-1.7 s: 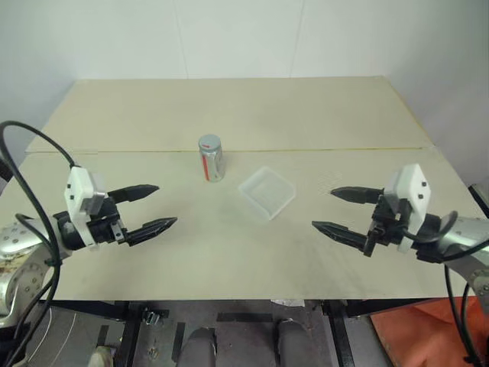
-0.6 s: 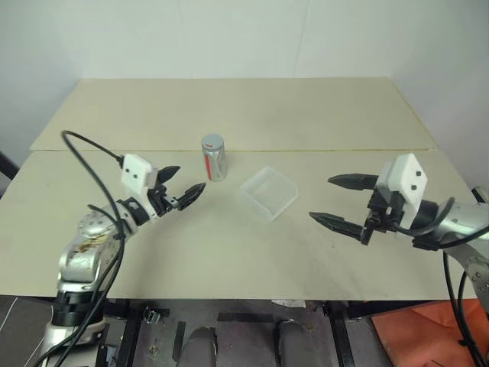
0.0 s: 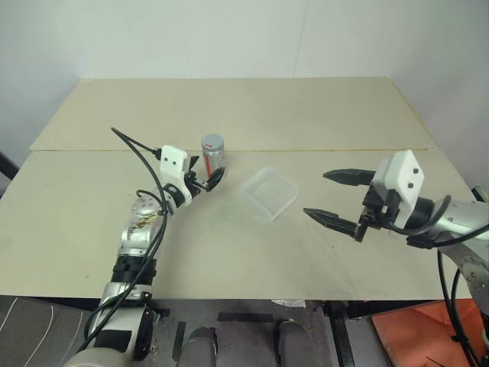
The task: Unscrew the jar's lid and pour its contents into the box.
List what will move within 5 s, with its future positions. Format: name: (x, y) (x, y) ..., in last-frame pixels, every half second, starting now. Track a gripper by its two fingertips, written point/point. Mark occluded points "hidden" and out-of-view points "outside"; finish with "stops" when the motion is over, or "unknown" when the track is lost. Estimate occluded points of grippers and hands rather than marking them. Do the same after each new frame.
silver jar with red stripe: (215, 160) (215, 160) (215, 160) (214, 160) (218, 169) (236, 181) (240, 182) (245, 192) (246, 196) (243, 189) (242, 183)
grey lid with red arrow: (212, 142) (213, 142) (214, 142) (212, 141) (215, 148) (233, 160) (238, 160) (245, 170) (245, 174) (241, 166) (241, 160)
left gripper: (199, 156)/(225, 167) (203, 154)/(225, 162) (206, 151)/(225, 158) (208, 150)/(224, 158) (218, 158)/(229, 171) (237, 168)/(246, 188) (242, 168)/(250, 188) (247, 175)/(253, 200) (248, 180)/(254, 206) (245, 175)/(252, 196) (245, 169)/(253, 188)
right gripper: (322, 175)/(303, 209) (321, 176)/(301, 211) (319, 178)/(299, 214) (314, 174)/(295, 210) (288, 155)/(270, 193) (245, 138)/(226, 174) (233, 143)/(218, 172) (228, 156)/(229, 187) (235, 157)/(240, 195) (254, 146)/(246, 185) (254, 139)/(236, 174)

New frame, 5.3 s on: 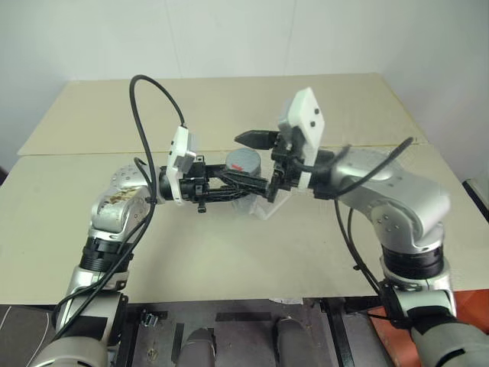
silver jar with red stripe: (244, 184) (238, 185) (224, 187) (227, 186) (238, 179) (240, 178) (237, 179) (229, 180) (225, 179) (233, 179) (234, 179)
grey lid with red arrow: (243, 162) (237, 163) (221, 165) (224, 164) (236, 157) (239, 156) (235, 157) (228, 157) (222, 156) (230, 158) (231, 158)
left gripper: (246, 170)/(254, 190) (240, 171)/(248, 191) (226, 173)/(234, 194) (228, 172)/(238, 192) (239, 166)/(248, 184) (241, 165)/(250, 183) (238, 165)/(247, 185) (232, 166)/(239, 186) (227, 166)/(235, 185) (235, 166)/(243, 185) (235, 166)/(244, 185)
right gripper: (234, 139)/(214, 173) (244, 133)/(221, 163) (270, 125)/(247, 151) (274, 130)/(252, 158) (246, 132)/(225, 165) (228, 133)/(207, 167) (231, 133)/(210, 165) (241, 135)/(222, 167) (259, 130)/(239, 160) (245, 136)/(228, 174) (234, 136)/(215, 170)

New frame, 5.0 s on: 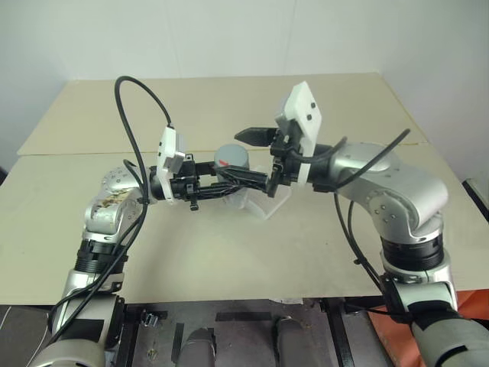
silver jar with red stripe: (234, 179) (234, 179) (219, 171) (213, 144) (240, 122) (270, 129) (268, 126) (213, 136) (203, 160) (203, 169) (202, 170)
grey lid with red arrow: (231, 158) (231, 156) (305, 132) (329, 201) (332, 206) (336, 209) (336, 209) hidden hidden (329, 204) (329, 204)
left gripper: (235, 166)/(244, 185) (235, 166)/(244, 185) (219, 159)/(229, 176) (209, 135)/(224, 147) (240, 118)/(246, 124) (283, 129)/(268, 128) (281, 122)/(265, 128) (210, 129)/(222, 135) (195, 150)/(214, 156) (188, 164)/(212, 175) (183, 176)/(207, 192)
right gripper: (234, 136)/(215, 170) (228, 141)/(215, 165) (307, 119)/(287, 134) (335, 186)/(315, 195) (329, 172)/(305, 190) (312, 171)/(293, 193) (310, 173)/(291, 196) (312, 165)/(290, 190) (313, 165)/(292, 191) (313, 172)/(292, 198) (313, 177)/(292, 203)

